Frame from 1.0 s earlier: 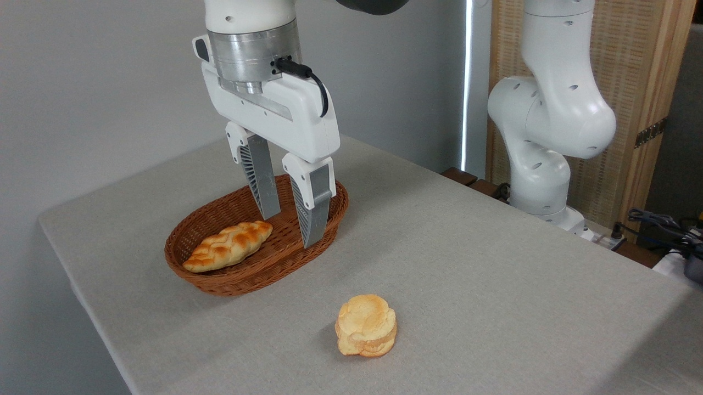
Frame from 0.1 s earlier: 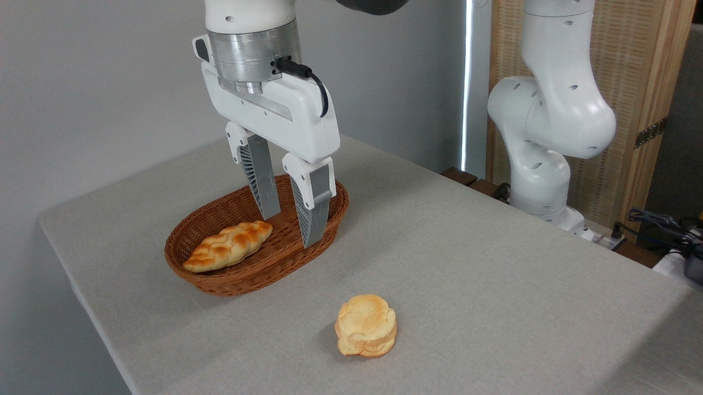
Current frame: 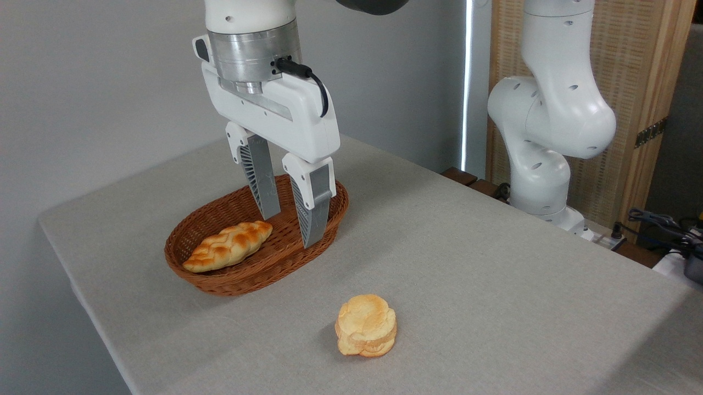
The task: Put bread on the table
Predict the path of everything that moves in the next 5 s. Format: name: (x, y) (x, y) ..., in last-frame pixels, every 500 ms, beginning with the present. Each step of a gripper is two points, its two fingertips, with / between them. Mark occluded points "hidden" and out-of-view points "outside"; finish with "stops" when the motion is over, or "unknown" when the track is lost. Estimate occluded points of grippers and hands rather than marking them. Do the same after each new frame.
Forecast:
braided bread loaf: (227, 246) (227, 246) (227, 246) (227, 246) (227, 246) (227, 246) (227, 246) (227, 246) (228, 245) (231, 241) (227, 229)
robot gripper: (271, 216)/(311, 245) (271, 216)/(310, 245) (258, 208)/(289, 237) (243, 204)/(270, 227) (232, 219)/(262, 239) (234, 232)/(264, 252) (236, 236)/(260, 254) (237, 239)/(254, 253) (239, 240)/(250, 250) (241, 229)/(252, 239) (233, 211)/(248, 221)

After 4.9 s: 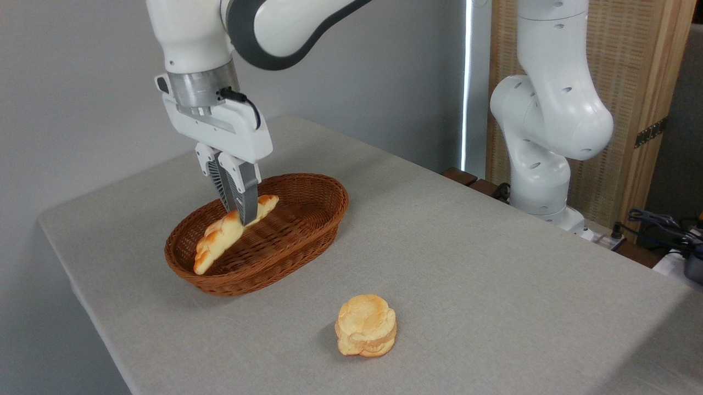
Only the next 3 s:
braided bread loaf: (228, 230) (223, 225) (271, 263) (317, 301) (317, 303) (327, 334) (327, 334)
robot gripper: (234, 213)/(248, 223) (231, 204)/(246, 215) (280, 240)/(296, 253) (329, 278)/(345, 294) (328, 282)/(345, 300) (316, 268)/(349, 304) (250, 207)/(288, 233)

